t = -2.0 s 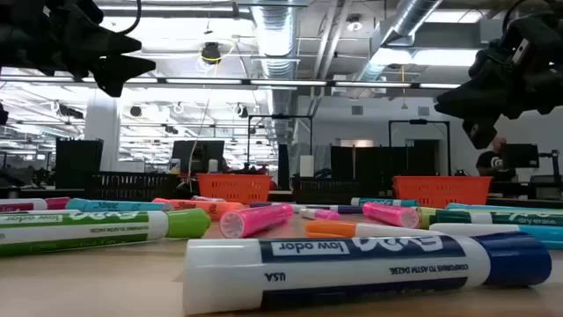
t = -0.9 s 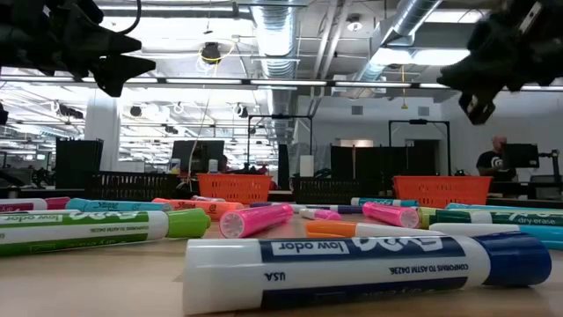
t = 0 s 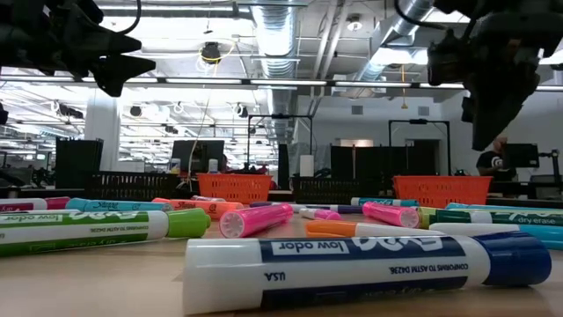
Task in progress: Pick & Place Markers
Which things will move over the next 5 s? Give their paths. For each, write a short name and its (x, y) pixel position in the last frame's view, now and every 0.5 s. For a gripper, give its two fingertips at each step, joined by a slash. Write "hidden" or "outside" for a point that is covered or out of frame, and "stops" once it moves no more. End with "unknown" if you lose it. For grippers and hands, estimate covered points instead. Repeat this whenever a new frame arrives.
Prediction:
teal highlighter: (508, 211) (508, 211) (508, 211) (508, 211) (508, 211) (508, 211) (508, 211) (498, 173) (470, 93) (443, 59) (416, 25)
robot's left gripper: (155, 66)/(142, 48) (155, 66)/(142, 48) (155, 66)/(142, 48) (155, 66)/(142, 48) (155, 64)/(142, 47) (155, 63)/(142, 45) (156, 62)/(142, 44) (156, 61)/(142, 42) (156, 59)/(143, 40) (156, 57)/(143, 38) (156, 55)/(143, 36)
robot's right gripper: (479, 147)/(479, 149) (498, 161)/(499, 167) (493, 168)/(502, 177) (488, 179)/(501, 187) (494, 224)/(506, 224) (493, 220)/(502, 220) (499, 219)/(503, 219) (504, 177)/(507, 178) (432, 70)/(432, 76) outside outside

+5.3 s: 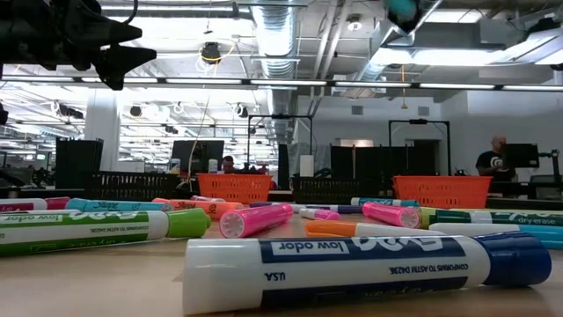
teal highlighter: (400, 5) (397, 72) (421, 137) (429, 166) hidden hidden hidden hidden hidden hidden hidden
robot's left gripper: (156, 54)/(143, 35) (156, 50)/(143, 31) (156, 50)/(143, 30) (157, 47)/(143, 27) (157, 46)/(143, 26) (157, 43)/(143, 23) (157, 42)/(143, 21) stops
robot's right gripper: outside/(373, 4) (394, 81)/(395, 83) (421, 148)/(422, 148) (426, 171)/(426, 170) (434, 185)/(435, 184) (428, 185)/(429, 185) (428, 185)/(429, 185) (429, 182)/(430, 181) (424, 153)/(424, 154) (424, 108)/(422, 116) (407, 86)/(405, 99)

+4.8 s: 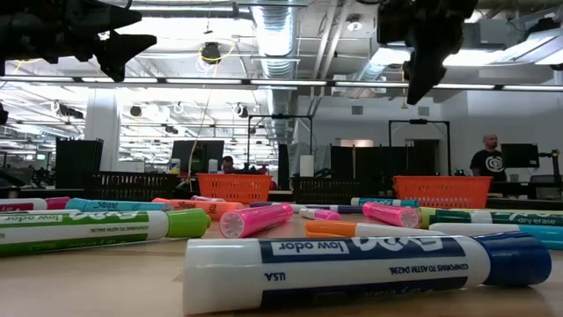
robot's right gripper: (414, 91)/(411, 102) (396, 70)/(392, 85) (438, 87)/(433, 100) (482, 127)/(466, 137) (488, 151)/(469, 159) (389, 50)/(382, 67) (453, 56)/(435, 73) (492, 126)/(467, 135) (509, 175)/(484, 178) (505, 202)/(482, 202) (502, 219)/(480, 217)

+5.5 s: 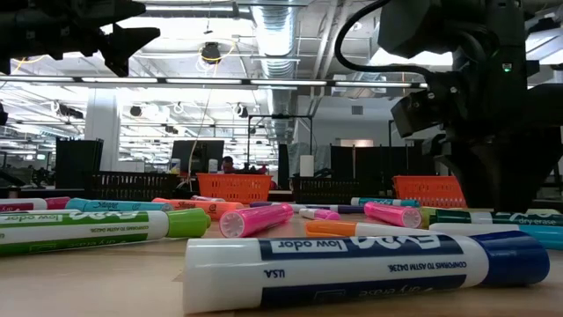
yellow highlighter: (494, 219) (494, 219) (495, 209) (475, 147) (424, 32) hidden (401, 101) (414, 132) (417, 135) (422, 139) hidden
robot's right gripper: (505, 233)/(484, 228) (500, 233)/(489, 230) (497, 226)/(489, 224) (477, 171)/(471, 173) (426, 33)/(420, 45) outside (403, 121)/(402, 124) (414, 137)/(415, 136) (417, 141)/(418, 139) (421, 144)/(423, 143) (438, 171)/(440, 169)

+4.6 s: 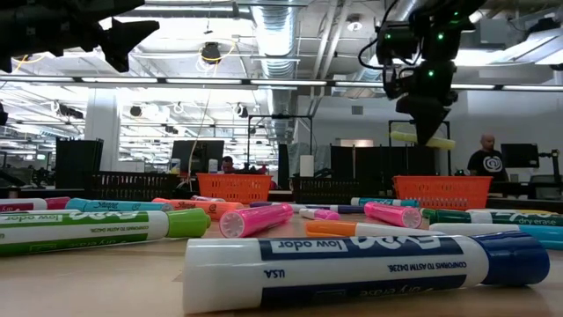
robot's right gripper: (423, 145)/(425, 144) (438, 178)/(440, 176) (437, 188)/(438, 185) (437, 188)/(438, 185) (436, 191)/(440, 186) (437, 176)/(440, 171) (413, 134)/(418, 133) (413, 89)/(416, 95) (404, 72)/(404, 83) (389, 65)/(389, 76) (387, 58)/(386, 77)

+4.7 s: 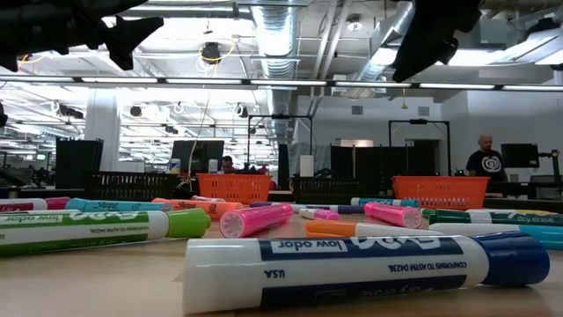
robot's left gripper: (164, 22)/outside (171, 36)/(159, 15) (175, 44)/(164, 24) (175, 45)/(164, 25) stops
robot's right gripper: (397, 70)/(397, 81) (385, 77)/(387, 95) (385, 126)/(396, 144) (359, 114)/(372, 135) (372, 151)/(389, 168) (372, 171)/(390, 186) (375, 186)/(392, 198) (374, 188)/(392, 199) (370, 185)/(387, 197) (371, 187)/(389, 198) (376, 189)/(392, 199)

